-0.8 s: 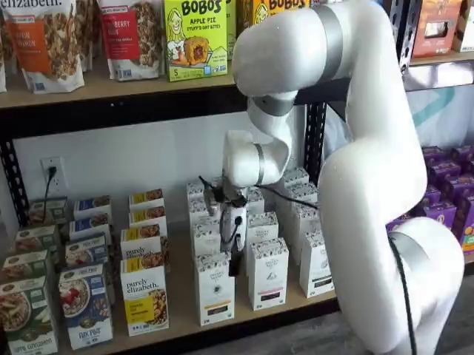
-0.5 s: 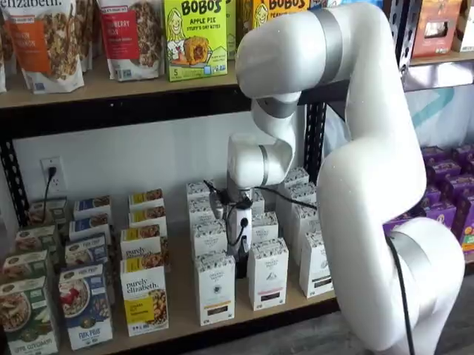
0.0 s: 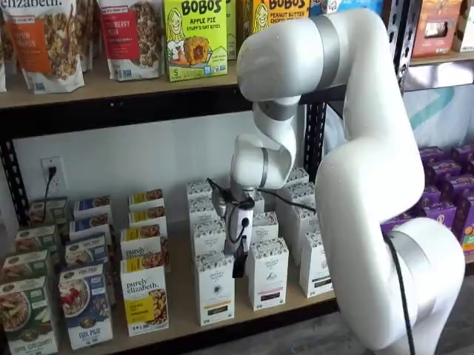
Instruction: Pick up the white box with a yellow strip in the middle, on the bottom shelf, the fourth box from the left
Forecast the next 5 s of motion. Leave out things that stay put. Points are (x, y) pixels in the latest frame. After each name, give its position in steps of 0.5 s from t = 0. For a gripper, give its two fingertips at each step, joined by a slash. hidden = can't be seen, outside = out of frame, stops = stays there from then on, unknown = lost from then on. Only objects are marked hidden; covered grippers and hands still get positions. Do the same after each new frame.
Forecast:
gripper: (238, 273)/(230, 254) (228, 271)/(221, 248) (223, 271)/(217, 247) (224, 268)/(218, 245) (230, 269)/(223, 247) (228, 266)/(222, 244) (227, 268)/(220, 246) (226, 273)/(219, 251) (225, 278)/(219, 256) (224, 279)/(218, 257) (223, 279)/(218, 261)

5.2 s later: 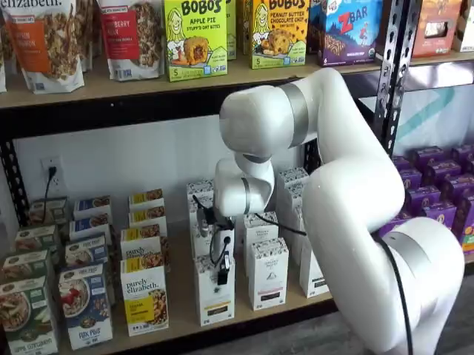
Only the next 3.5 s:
white box with yellow strip: (215, 288) (215, 289) (215, 289) (216, 290) (217, 293) (219, 299) (223, 306) (227, 312)
gripper: (223, 279)/(218, 261) (223, 279)/(218, 261) (223, 278)/(219, 263) (222, 278)/(219, 265) (223, 279)/(219, 266) (227, 285)/(223, 272) (230, 294)/(226, 279) (234, 302)/(229, 286)

